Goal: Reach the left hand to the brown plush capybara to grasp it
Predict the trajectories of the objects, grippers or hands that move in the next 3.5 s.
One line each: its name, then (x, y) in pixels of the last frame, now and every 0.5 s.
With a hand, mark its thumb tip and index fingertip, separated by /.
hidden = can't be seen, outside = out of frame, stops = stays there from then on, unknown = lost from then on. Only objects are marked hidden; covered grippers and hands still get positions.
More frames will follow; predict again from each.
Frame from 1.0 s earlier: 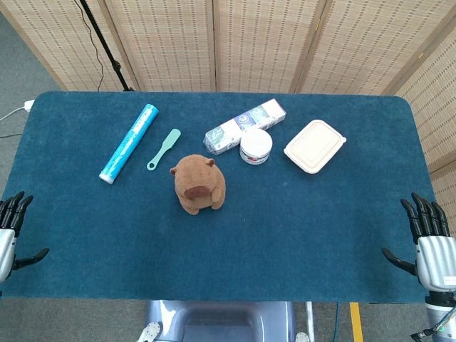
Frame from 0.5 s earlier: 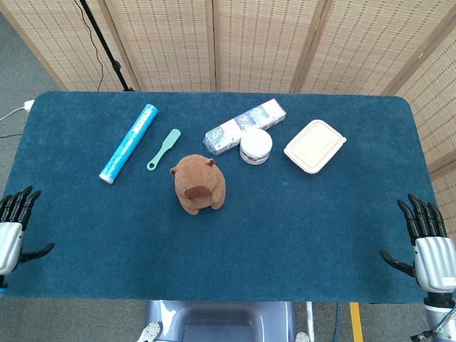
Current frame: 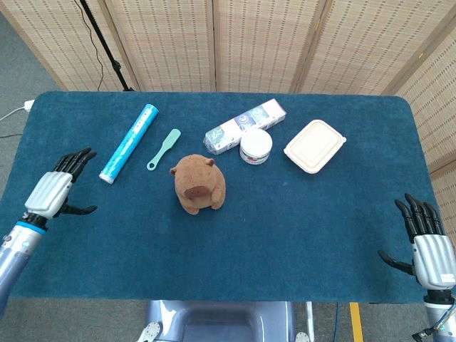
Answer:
left robot hand: (96, 207)/(95, 153) (136, 180)/(141, 154) (152, 179)/(158, 162) (167, 178)/(172, 162) (173, 175)/(175, 165) (174, 171)/(175, 166) (172, 170)/(174, 165) (170, 169)/(173, 165)

